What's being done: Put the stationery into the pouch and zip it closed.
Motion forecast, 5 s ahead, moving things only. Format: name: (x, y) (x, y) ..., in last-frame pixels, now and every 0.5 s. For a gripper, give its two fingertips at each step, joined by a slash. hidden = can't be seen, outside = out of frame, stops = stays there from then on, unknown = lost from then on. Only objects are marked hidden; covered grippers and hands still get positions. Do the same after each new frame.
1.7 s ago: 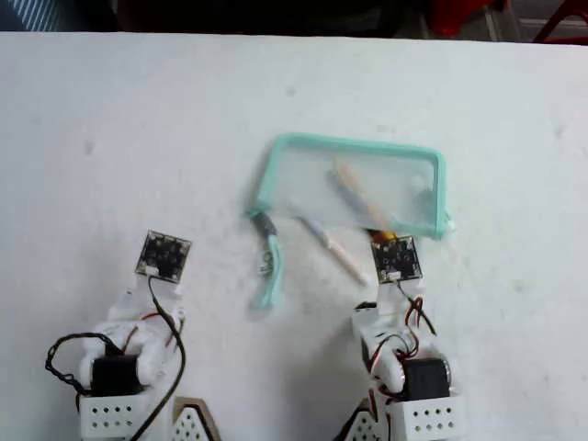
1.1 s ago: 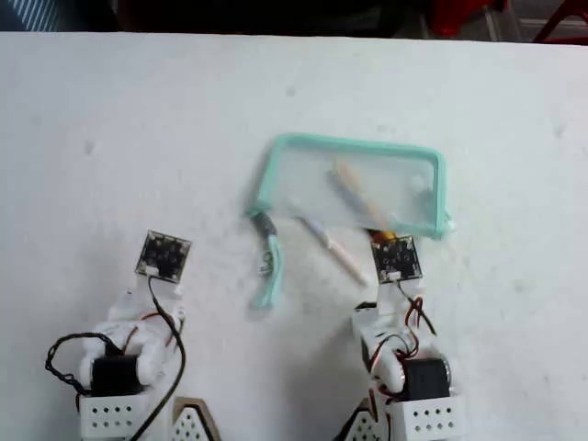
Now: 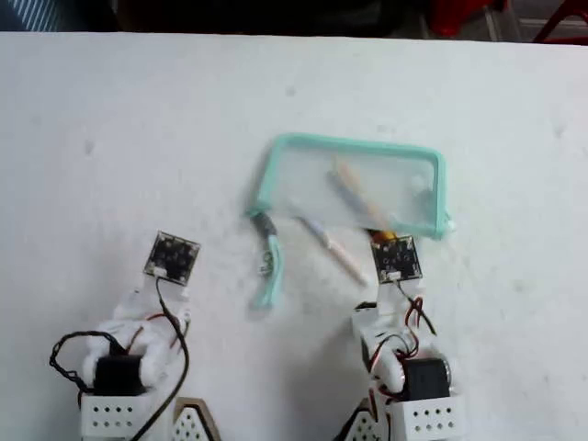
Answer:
left gripper: (164, 286)/(173, 288) (162, 285)/(171, 287) (161, 281)/(170, 283) (161, 272)/(170, 274) (162, 263)/(171, 265) (168, 250)/(179, 252) (175, 239)/(188, 240) (180, 238)/(194, 239) (184, 238)/(199, 240) (188, 245)/(202, 248) (185, 248)/(198, 251)
right gripper: (383, 299)/(393, 297) (383, 299)/(393, 297) (383, 296)/(393, 294) (384, 291)/(394, 289) (385, 285)/(395, 283) (384, 290)/(394, 288) (383, 292)/(393, 290) (383, 273)/(394, 271) (382, 258)/(393, 255) (379, 258)/(390, 255) (366, 263)/(378, 256)

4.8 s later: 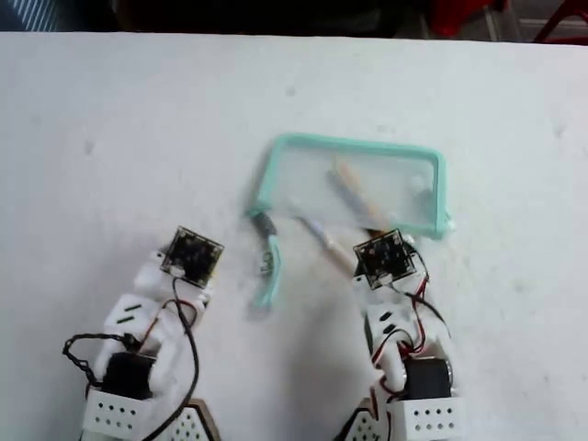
translucent teal zipper pouch: (354, 186) (354, 186) (354, 186) (354, 186) (354, 186) (354, 186) (358, 181) (360, 179) stops
left gripper: (190, 249)/(203, 253) (178, 245)/(190, 248) (165, 242)/(176, 243) (155, 239)/(166, 240) (156, 239)/(166, 240) stops
right gripper: (377, 258)/(388, 255) (350, 269)/(363, 259) (323, 280)/(338, 264) (294, 280)/(311, 259) (262, 243)/(282, 223) (256, 239)/(280, 219) (260, 229)/(282, 212) (264, 224)/(281, 210) (267, 222)/(279, 212) (268, 220)/(277, 212) (270, 196)/(280, 188)

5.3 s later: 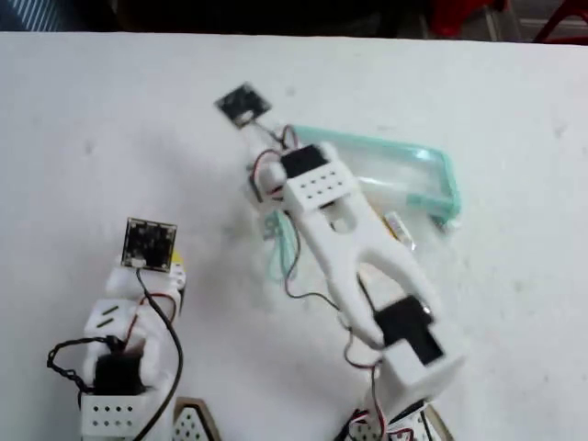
translucent teal zipper pouch: (365, 172) (294, 152) (253, 139) (283, 151) (271, 164) (289, 191) (293, 227) (300, 261) (273, 259) (259, 283) (258, 282)
left gripper: (160, 241)/(170, 243) (161, 241)/(172, 243) (162, 242)/(173, 243) (161, 242)/(172, 243) (135, 240)/(153, 244) (104, 238)/(149, 244) (129, 242)/(180, 261) (164, 246)/(215, 279) (175, 246)/(224, 283) (200, 254)/(246, 298) (217, 256)/(257, 296)
right gripper: (272, 168)/(282, 161) (276, 103)/(294, 95) (272, 59)/(297, 50) (245, 91)/(268, 81) (244, 117)/(266, 106) (234, 164)/(253, 151) (246, 210)/(264, 195) (267, 245)/(284, 228) (256, 278)/(269, 259) (263, 301)/(275, 280) (264, 298)/(276, 275)

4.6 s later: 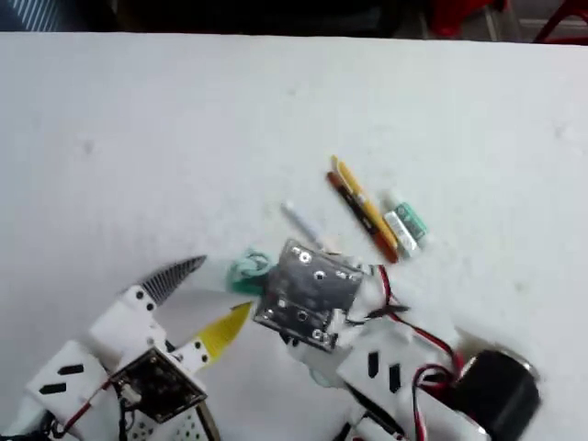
translucent teal zipper pouch: (257, 289) (258, 281) (259, 272) (256, 260) (247, 244) (237, 228) (236, 224) (237, 224) stops
left gripper: (206, 256)/(252, 301) (220, 256)/(258, 295) (233, 256)/(265, 288) (237, 250)/(266, 277) (225, 235)/(259, 260) (213, 220)/(251, 243) (211, 222)/(243, 239) (211, 229)/(234, 238) stops
right gripper: (266, 305)/(277, 283) (264, 296)/(275, 273) (261, 287)/(273, 264) (256, 271)/(269, 249) (246, 246)/(260, 226) (236, 220)/(252, 202) (233, 218)/(248, 201) (231, 223)/(246, 205) (239, 212)/(255, 195) (255, 186)/(272, 171) (271, 159)/(288, 146)

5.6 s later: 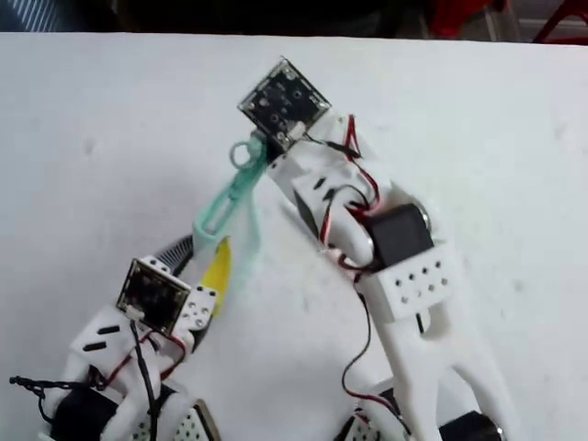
translucent teal zipper pouch: (235, 218) (234, 217) (236, 220) (238, 220) (240, 212) (235, 206) (227, 199) (215, 192) (217, 183) (224, 184) (221, 188)
left gripper: (210, 232)/(228, 235) (210, 233)/(226, 237) (212, 240)/(228, 244) (213, 240)/(229, 244) (214, 232)/(231, 237) (204, 225)/(222, 228) (198, 219)/(215, 222) (197, 215)/(214, 220) (208, 201)/(230, 209) (215, 201)/(249, 214) (218, 210)/(248, 219)
right gripper: (265, 143)/(281, 131) (269, 134)/(285, 122) (310, 103)/(324, 94) (334, 93)/(349, 85) (302, 127)/(356, 85) (255, 142)/(308, 126) (222, 153)/(266, 152) (212, 158)/(233, 155) (216, 150)/(231, 146) (223, 153)/(237, 149) (221, 157)/(235, 154)

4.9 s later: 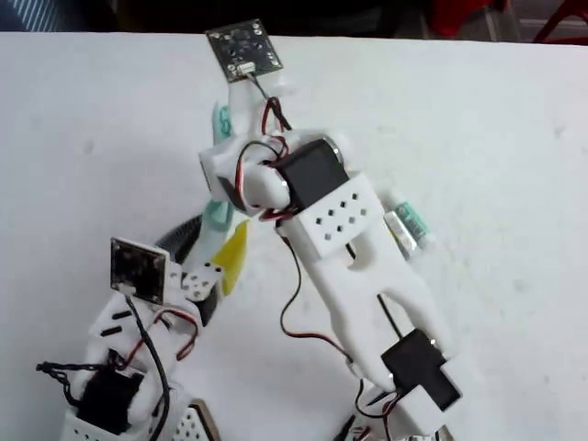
translucent teal zipper pouch: (220, 188) (229, 185) (225, 187) (224, 189) (222, 191) (229, 191) (232, 193) (229, 194) (226, 195) stops
left gripper: (217, 210)/(248, 220) (220, 209)/(246, 215) (211, 203)/(235, 207) (206, 200)/(227, 201) (197, 200)/(222, 201) (205, 201)/(229, 203) (209, 203)/(233, 208) (202, 211)/(241, 217) (197, 214)/(239, 221) (192, 215)/(232, 219) (190, 215)/(229, 219)
right gripper: (220, 158)/(233, 154) (227, 155)/(243, 152) (285, 129)/(333, 123) (335, 127)/(400, 119) (337, 206)/(369, 194) (320, 244)/(349, 230) (312, 253)/(340, 236) (312, 253)/(339, 236) (313, 251)/(336, 237) (317, 249)/(332, 239) (318, 248)/(330, 240)

